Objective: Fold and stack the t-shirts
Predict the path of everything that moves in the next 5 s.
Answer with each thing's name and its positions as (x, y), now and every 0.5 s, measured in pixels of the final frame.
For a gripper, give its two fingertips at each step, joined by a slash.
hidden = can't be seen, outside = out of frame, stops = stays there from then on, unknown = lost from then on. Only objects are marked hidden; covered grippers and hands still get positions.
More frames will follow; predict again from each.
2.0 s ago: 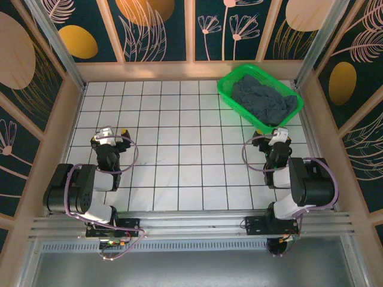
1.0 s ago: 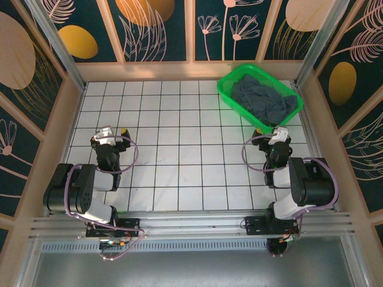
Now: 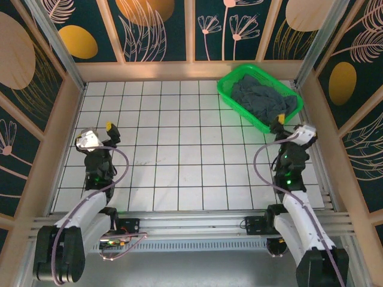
dark grey t-shirt: (263, 100) (263, 100) (263, 100) (265, 92) (239, 101) (208, 117) (187, 131) (166, 145) (162, 144) (161, 140) (160, 131)
robot's left gripper: (84, 132)/(107, 122) (101, 82)/(117, 68) (149, 97)/(164, 88) (151, 99)/(164, 91) (137, 105)/(152, 97) (108, 112)/(123, 100) (142, 162)/(148, 159) (146, 167)/(155, 160) (138, 155)/(138, 155) (117, 140)/(117, 140) (104, 103)/(104, 103)
robot's right gripper: (284, 115)/(307, 125) (281, 68)/(295, 81) (260, 102)/(268, 109) (266, 104)/(266, 104) (246, 38)/(246, 38) (144, 107)/(155, 104) (206, 125)/(214, 126) (211, 138)/(221, 140) (219, 141)/(220, 141) (229, 119)/(229, 119) (232, 87)/(233, 87)

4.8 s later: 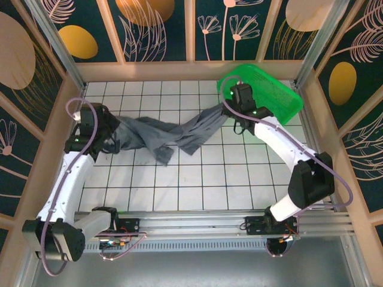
dark grey t-shirt: (159, 133) (162, 129) (167, 128) (163, 106) (152, 89) (161, 132) stops
green plastic basket: (259, 97) (259, 97) (259, 97) (259, 97) (259, 97) (259, 97) (259, 94) (281, 94) stops
robot's left gripper: (112, 120)/(112, 120) (90, 96)/(90, 95) (74, 92)/(74, 91) (85, 62)/(85, 62) (66, 87)/(66, 86) (106, 150)/(113, 139) (113, 157)/(120, 147) (119, 161)/(125, 151) (115, 158)/(121, 149) (124, 172)/(132, 164) (129, 176)/(137, 170)
robot's right gripper: (230, 106)/(230, 106) (247, 72)/(247, 72) (263, 69)/(263, 69) (241, 53)/(241, 53) (253, 84)/(253, 84) (234, 134)/(244, 138) (219, 105)/(224, 109) (238, 96)/(242, 101) (235, 123)/(242, 128) (237, 154)/(245, 158) (248, 150)/(248, 150)

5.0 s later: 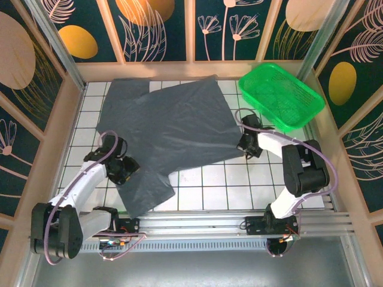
dark grey t-shirt: (163, 133) (166, 133) (169, 132) (170, 132) (171, 133) (171, 127) (171, 121) (171, 117) (171, 117) (174, 118) (179, 128)
robot's left gripper: (129, 176)/(137, 169) (147, 203)/(156, 199) (144, 211)/(155, 206) (145, 198)/(145, 198) (136, 185)/(136, 185) (130, 141)/(130, 141) (123, 126)/(124, 125) (124, 129)/(124, 129) (121, 145)/(125, 139) (130, 154)/(131, 151) (127, 159)/(129, 156)
robot's right gripper: (247, 150)/(247, 150) (257, 143)/(257, 143) (256, 142)/(256, 142) (256, 150)/(256, 150) (252, 156)/(252, 156) (246, 133)/(246, 133) (239, 117)/(239, 117) (236, 113)/(236, 113) (239, 116)/(245, 120) (235, 126)/(236, 126) (245, 151)/(245, 152)

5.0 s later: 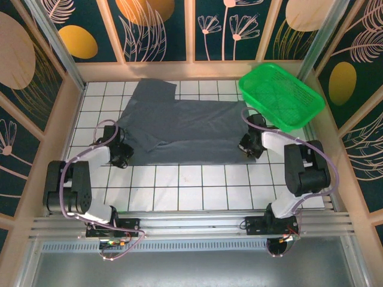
dark grey t-shirt: (179, 128) (176, 133) (172, 138) (171, 140) (171, 140) (171, 140) (171, 140) (171, 140) (171, 140) (165, 148) (164, 155)
robot's left gripper: (127, 159)/(130, 155) (117, 172)/(122, 165) (133, 167)/(137, 158) (138, 167)/(141, 160) (142, 150)/(142, 150) (151, 140)/(151, 140) (155, 136)/(155, 136) (144, 135)/(159, 131) (133, 154)/(139, 148) (125, 169)/(130, 162) (123, 174)/(128, 166)
robot's right gripper: (245, 151)/(246, 151) (236, 157)/(242, 161) (207, 140)/(216, 144) (203, 140)/(210, 143) (203, 141)/(210, 144) (205, 139)/(212, 142) (206, 140)/(212, 143) (212, 143)/(218, 145) (231, 154)/(236, 157) (223, 162)/(229, 164) (223, 170)/(230, 173)

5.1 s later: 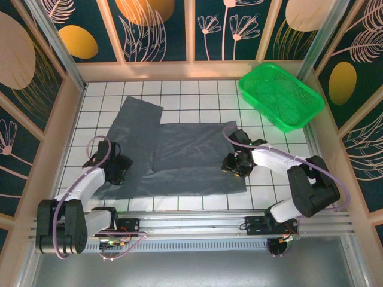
dark grey t-shirt: (165, 156) (165, 156) (165, 156) (165, 156) (165, 156) (165, 156) (164, 156) (164, 157) (166, 164) (167, 170) (168, 172)
robot's left gripper: (122, 174)/(128, 164) (122, 112)/(130, 103) (121, 96)/(130, 90) (122, 102)/(130, 98) (129, 103)/(129, 103) (126, 98)/(126, 98) (127, 103)/(127, 103) (123, 107)/(123, 107) (110, 129)/(110, 129) (96, 156)/(96, 155) (94, 164)/(94, 163)
robot's right gripper: (225, 170)/(235, 173) (227, 125)/(237, 129) (227, 122)/(237, 127) (228, 123)/(237, 128) (228, 123)/(237, 128) (234, 121)/(240, 125) (231, 119)/(236, 122) (233, 123)/(233, 123) (236, 130)/(237, 130) (242, 148)/(242, 148) (243, 158)/(243, 158)

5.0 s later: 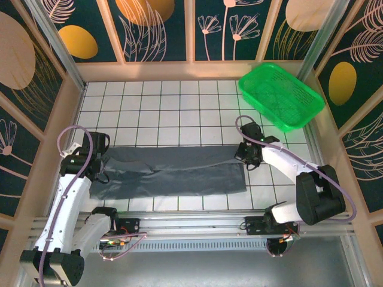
dark grey t-shirt: (168, 172) (168, 172) (168, 172) (171, 166) (178, 142) stops
robot's left gripper: (94, 164)/(94, 163) (91, 177)/(95, 170) (109, 155)/(112, 149) (116, 157)/(119, 151) (121, 131)/(126, 125) (147, 136)/(154, 132) (149, 145)/(157, 142) (153, 153)/(158, 151) (147, 141)/(156, 138) (139, 147)/(150, 145) (144, 152)/(149, 151)
robot's right gripper: (243, 158)/(243, 158) (243, 158)/(250, 161) (228, 152)/(231, 154) (229, 147)/(232, 149) (225, 119)/(233, 122) (208, 125)/(218, 128) (209, 128)/(218, 132) (208, 129)/(217, 133) (207, 131)/(215, 134) stops

